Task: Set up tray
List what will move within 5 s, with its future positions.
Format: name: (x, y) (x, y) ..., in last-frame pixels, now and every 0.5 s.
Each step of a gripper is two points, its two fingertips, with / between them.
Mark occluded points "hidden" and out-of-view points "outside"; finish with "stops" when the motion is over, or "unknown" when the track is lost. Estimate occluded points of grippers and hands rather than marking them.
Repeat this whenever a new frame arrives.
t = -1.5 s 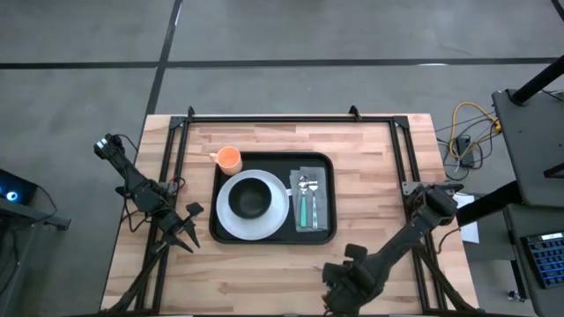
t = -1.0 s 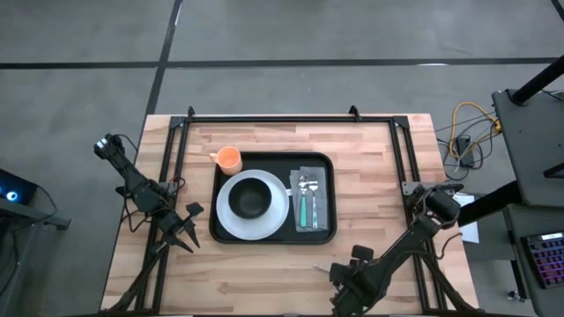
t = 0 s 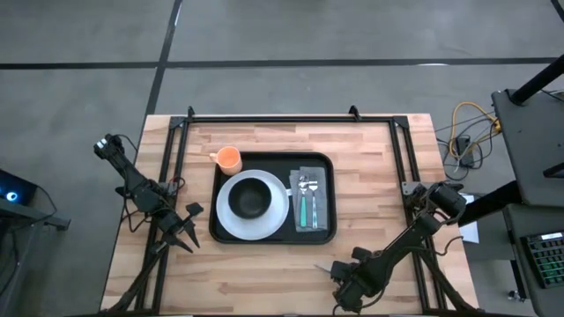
table knife with teal patterned handle: (344, 278) (343, 273) (342, 267) (337, 259) (332, 248) (323, 221) (322, 212) (322, 203) stops
robot's right gripper: (353, 286)/(354, 281) (353, 284)/(353, 283) (350, 280)/(350, 280) (344, 266)/(344, 266) (333, 250)/(333, 250) (322, 223)/(322, 223) (320, 206)/(320, 206) (322, 205)/(322, 205) (320, 204)/(321, 204) (321, 205)/(321, 205) (315, 204)/(319, 204)

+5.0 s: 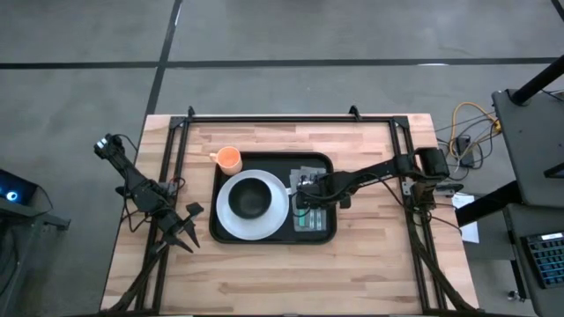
robot's right gripper: (315, 204)/(319, 204) (315, 203)/(318, 203) (306, 198)/(309, 198) (297, 193)/(300, 191) (295, 199)/(297, 196) (297, 215)/(296, 211) (317, 200)/(316, 196) (339, 174)/(339, 170) (341, 172)/(341, 168) (352, 176)/(352, 170) (363, 177)/(363, 173)

